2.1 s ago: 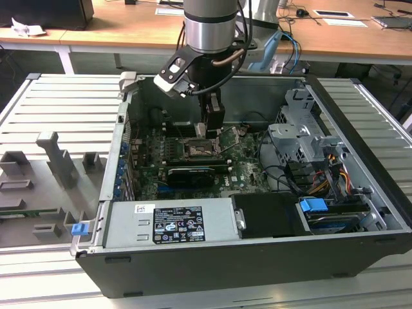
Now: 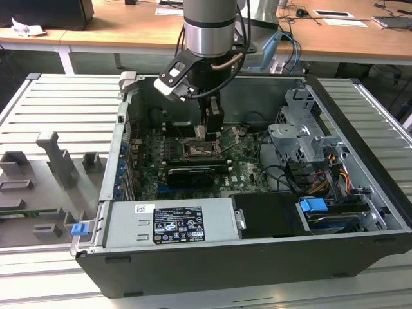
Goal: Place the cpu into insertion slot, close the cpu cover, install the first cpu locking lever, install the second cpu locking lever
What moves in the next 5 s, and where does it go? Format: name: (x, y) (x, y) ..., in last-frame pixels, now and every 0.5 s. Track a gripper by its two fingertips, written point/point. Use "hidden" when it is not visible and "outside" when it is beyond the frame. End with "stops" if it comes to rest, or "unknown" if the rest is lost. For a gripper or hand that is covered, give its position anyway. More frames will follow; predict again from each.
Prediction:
silver CPU chip: (205, 133) (204, 133) (204, 135) (203, 138) (203, 138) (202, 139) (200, 141) (199, 143) (199, 145) stops
gripper: (210, 142)/(206, 128) (210, 143)/(206, 129) (210, 145)/(206, 131) (209, 148)/(206, 134) (208, 147)/(205, 134) (206, 148)/(203, 134) (202, 152)/(200, 139) (202, 153)/(200, 140) (201, 155)/(199, 142) stops

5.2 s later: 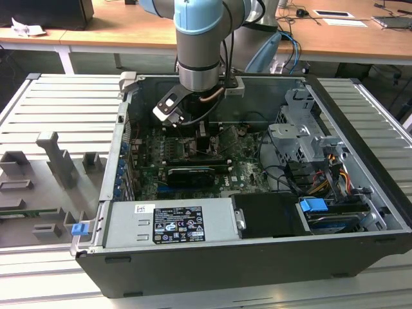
gripper: (201, 157)/(199, 144) (201, 157)/(199, 144) (201, 157)/(199, 142) (202, 154)/(199, 140) (201, 150)/(200, 145) (201, 147)/(201, 147) (201, 147)/(201, 146) (201, 145)/(201, 145) stops

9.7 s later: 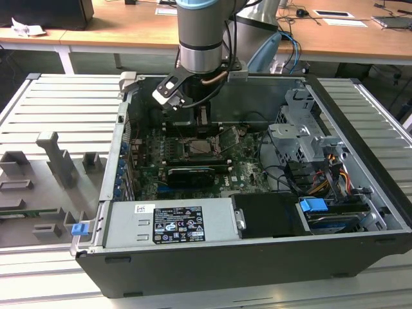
gripper: (202, 140)/(202, 139) (202, 138)/(202, 138) (202, 135)/(202, 135) (203, 134)/(203, 134) (206, 134)/(206, 133) (208, 134)/(208, 133) (210, 133)/(210, 133) (212, 133)/(212, 133) (213, 133)/(213, 133) (215, 133)/(215, 133) (217, 133)/(217, 133)

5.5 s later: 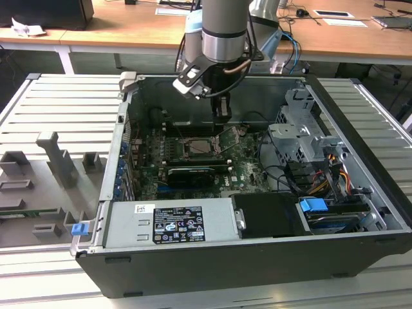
gripper: (218, 133)/(218, 132) (219, 132)/(219, 132) (219, 131)/(219, 131) (221, 130)/(221, 130) (224, 130)/(224, 130) (226, 130)/(226, 130) (229, 130)/(229, 129) (232, 130)/(232, 129) (237, 130)/(237, 129) (240, 131)/(240, 131) (244, 133)/(244, 133)

